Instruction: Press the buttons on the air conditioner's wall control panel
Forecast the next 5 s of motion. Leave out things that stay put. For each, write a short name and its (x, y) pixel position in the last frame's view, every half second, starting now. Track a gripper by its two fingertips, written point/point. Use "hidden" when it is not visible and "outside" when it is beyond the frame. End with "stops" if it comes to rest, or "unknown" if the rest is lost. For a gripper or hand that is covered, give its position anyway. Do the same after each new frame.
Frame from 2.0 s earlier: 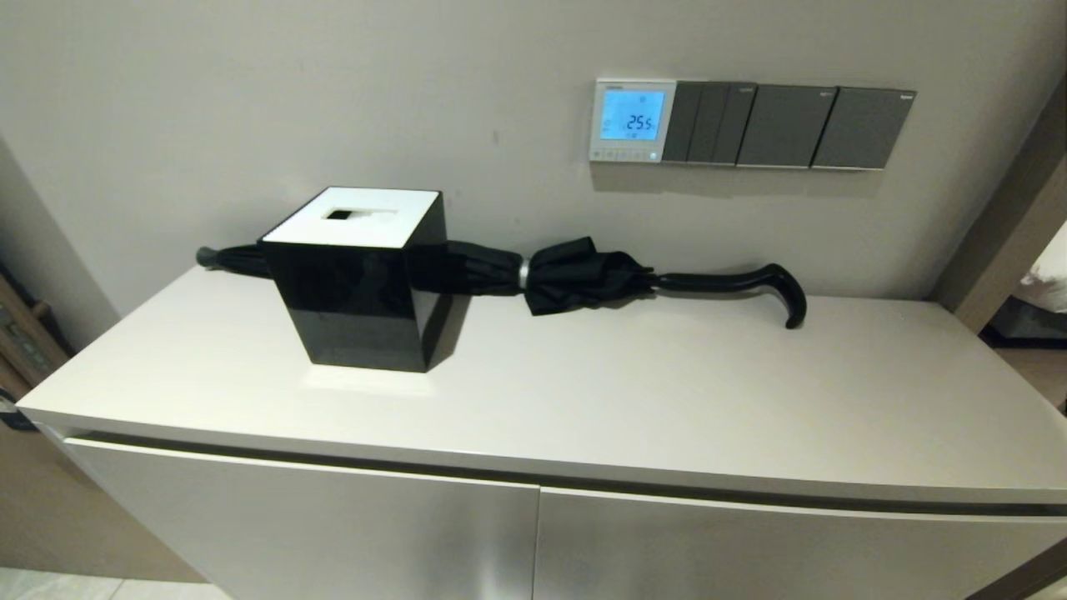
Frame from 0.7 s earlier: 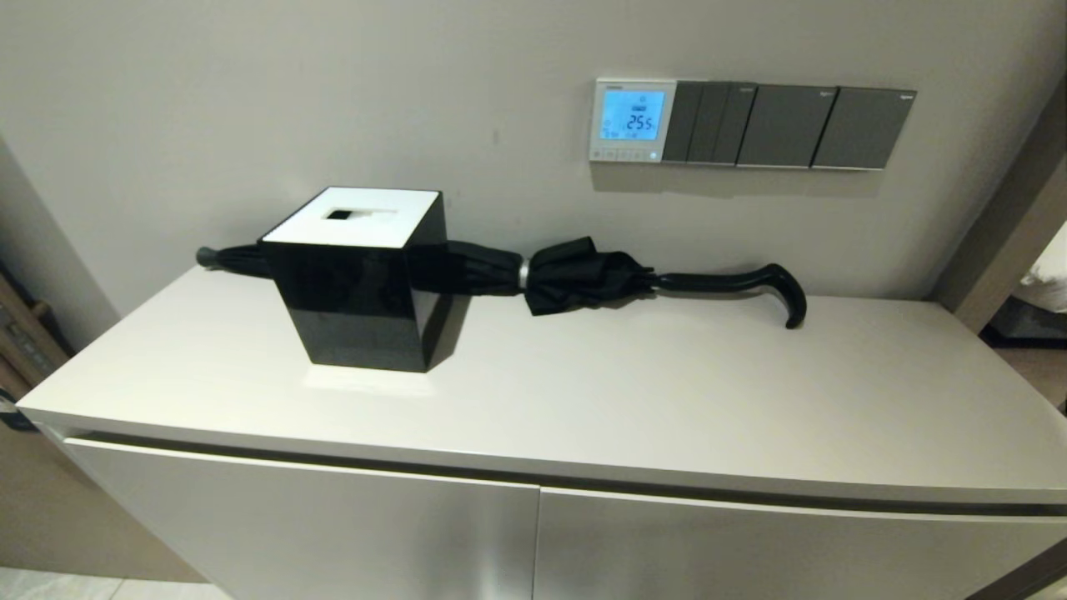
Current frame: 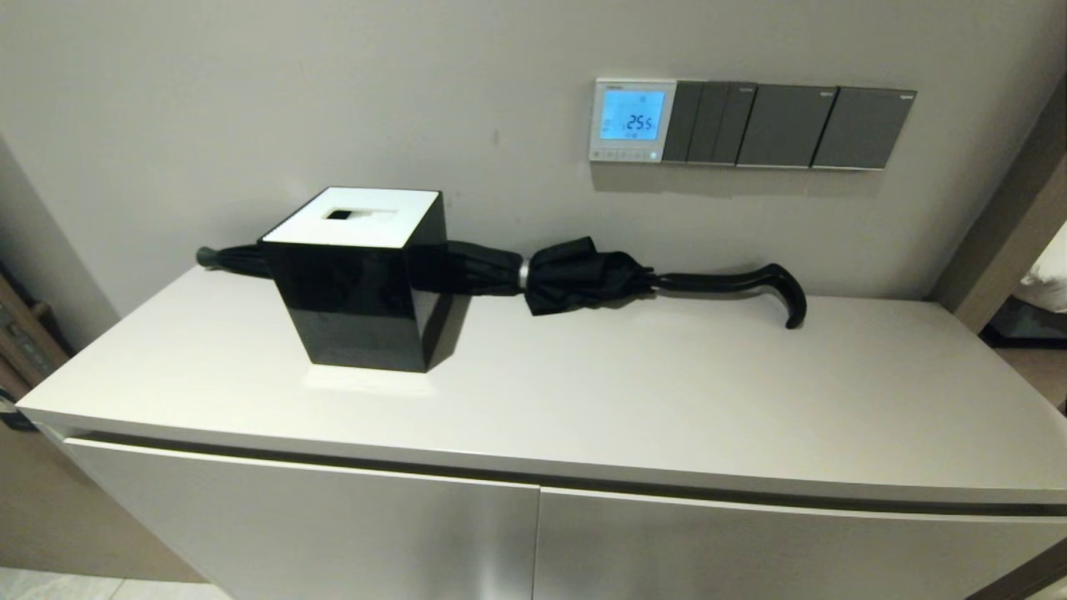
robot's right gripper: outside outside outside outside (895, 122)/(899, 122) (782, 122)/(785, 122) (738, 129)/(741, 130) (699, 142)/(702, 142) (679, 145)/(682, 145) (660, 147)/(663, 147) (656, 151)/(659, 151)

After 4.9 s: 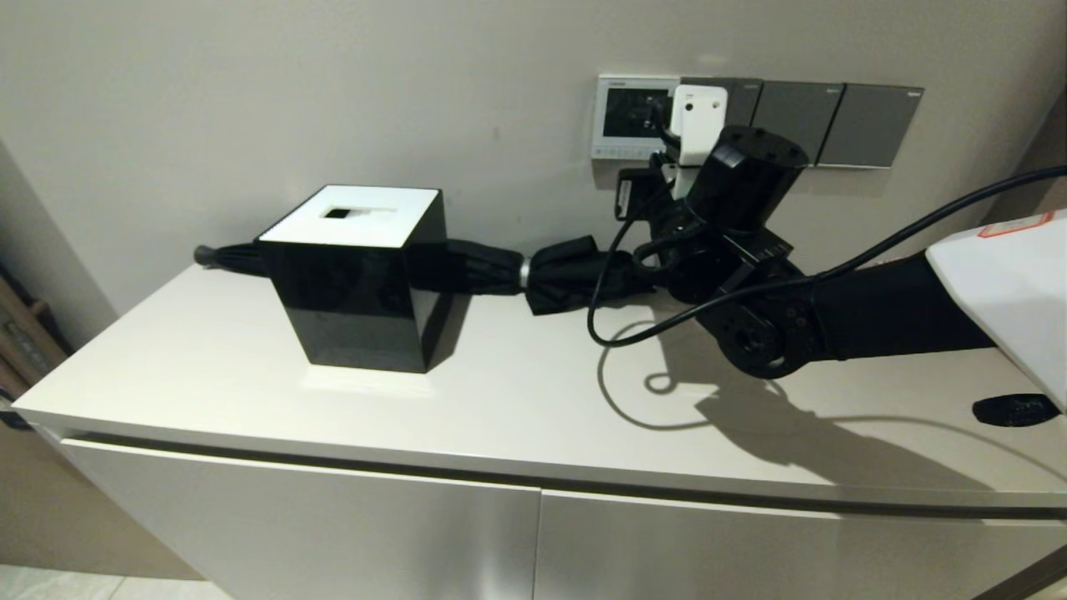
robot's right gripper: (656, 151)/(659, 151) (657, 151)/(660, 151) (657, 155)/(660, 155) (659, 153)/(663, 153) (659, 148)/(662, 148) (657, 151)/(660, 151) (656, 149)/(659, 149) (653, 149)/(656, 149) (695, 139)/(699, 139) (822, 176)/(826, 176) (1004, 280)/(1010, 280)

